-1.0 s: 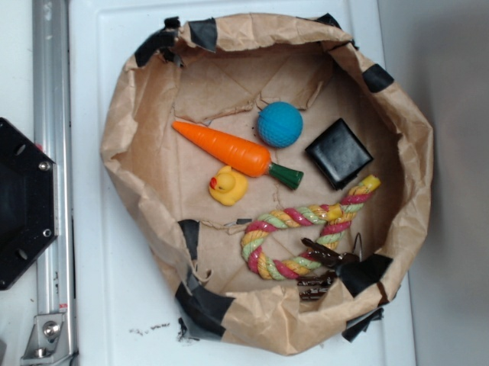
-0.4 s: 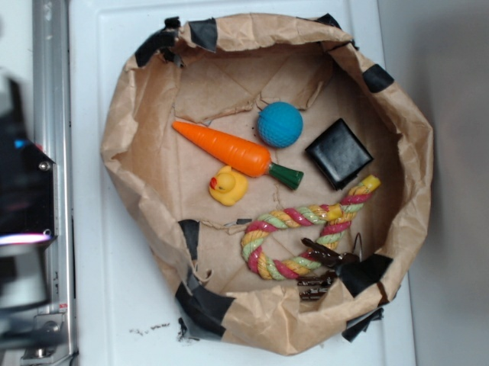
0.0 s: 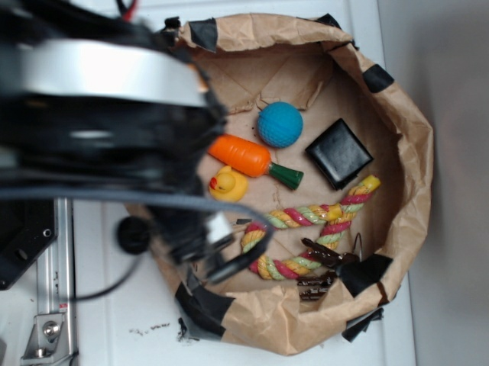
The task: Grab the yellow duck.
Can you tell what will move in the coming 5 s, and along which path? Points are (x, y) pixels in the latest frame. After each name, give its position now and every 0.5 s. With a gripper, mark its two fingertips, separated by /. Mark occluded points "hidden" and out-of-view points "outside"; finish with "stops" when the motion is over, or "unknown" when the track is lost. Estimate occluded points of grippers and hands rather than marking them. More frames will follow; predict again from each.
yellow rubber duck: (228, 186) hidden hidden (228, 186) (228, 186) (226, 180) (225, 176) (224, 174) (220, 169) (218, 166) (213, 158)
orange toy carrot: (238, 154) (238, 154) (238, 154) (238, 154) (238, 154) (241, 151) (243, 149) (247, 148) (258, 144) stops
blue dimpled ball: (280, 124) (280, 124) (280, 124) (280, 124) (280, 124) (280, 124) (281, 123) (283, 123) (290, 123) stops
black robot gripper: (202, 258)/(157, 126) (230, 228)/(193, 126) (236, 222)/(200, 126) (235, 222)/(200, 130) (230, 221)/(199, 139) (235, 219)/(206, 143) (239, 218)/(211, 144) (240, 212)/(215, 146) (236, 183)/(222, 152) (233, 180)/(221, 149) (230, 173)/(216, 141)

